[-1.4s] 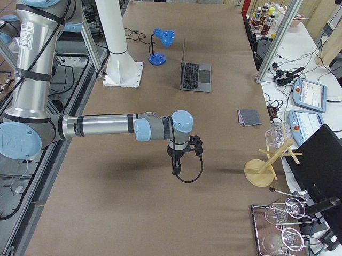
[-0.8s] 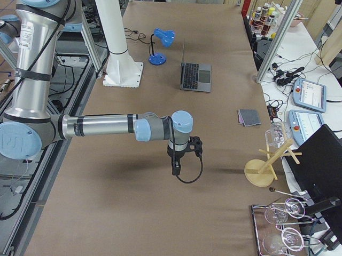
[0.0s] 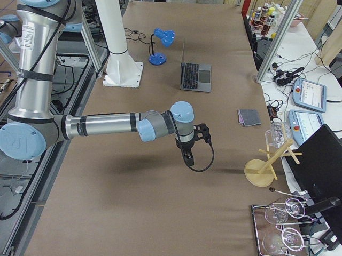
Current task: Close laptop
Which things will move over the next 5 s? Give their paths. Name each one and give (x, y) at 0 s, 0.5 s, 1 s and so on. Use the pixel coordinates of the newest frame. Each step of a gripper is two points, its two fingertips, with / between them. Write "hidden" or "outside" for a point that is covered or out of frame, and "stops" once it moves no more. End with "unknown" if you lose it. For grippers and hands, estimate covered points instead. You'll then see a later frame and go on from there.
left gripper: (190, 165)/(191, 164) (185, 141)/(187, 139) (181, 116)/(184, 115) (174, 96)/(177, 95) (166, 82)/(168, 81) (159, 70)/(161, 69) (158, 63)/(160, 62) (165, 64)/(168, 64) (169, 65)/(172, 64) (174, 66)/(177, 66) (178, 67)/(182, 67)
right gripper: outside outside outside (195, 15)/(198, 14) (187, 24)/(189, 23) (181, 31)/(182, 31) (180, 36)/(181, 36) (181, 38)/(182, 37) (181, 40)/(182, 39) (182, 41)/(183, 40) (186, 42)/(187, 42)

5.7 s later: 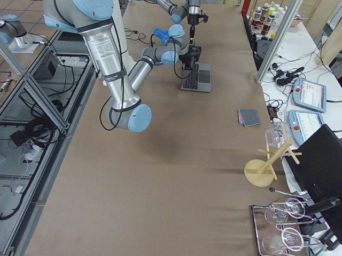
left gripper: (185, 69)/(188, 69) (190, 72)/(193, 72) (193, 76)/(196, 76) (195, 79)/(198, 79) (197, 82)/(200, 82) (198, 82)/(201, 82) (200, 84)/(203, 84) (206, 91)/(209, 90) (204, 111)/(207, 110) (195, 144)/(196, 143) (185, 170)/(186, 169)
right gripper: (191, 44)/(192, 44) (198, 48)/(200, 47) (202, 51)/(203, 51) (204, 55)/(205, 54) (205, 58)/(206, 58) (204, 61)/(205, 60) (204, 60)/(205, 59) (206, 41)/(207, 40) (206, 31)/(207, 30) outside outside

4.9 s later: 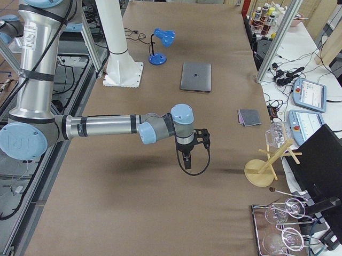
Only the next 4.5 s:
left gripper: (188, 169)/(189, 167) (179, 173)/(180, 172) (170, 177)/(170, 176) (161, 182)/(161, 180) (160, 182)/(160, 180) (159, 182)/(159, 180) (159, 181)/(159, 179) (159, 180)/(159, 178) stops

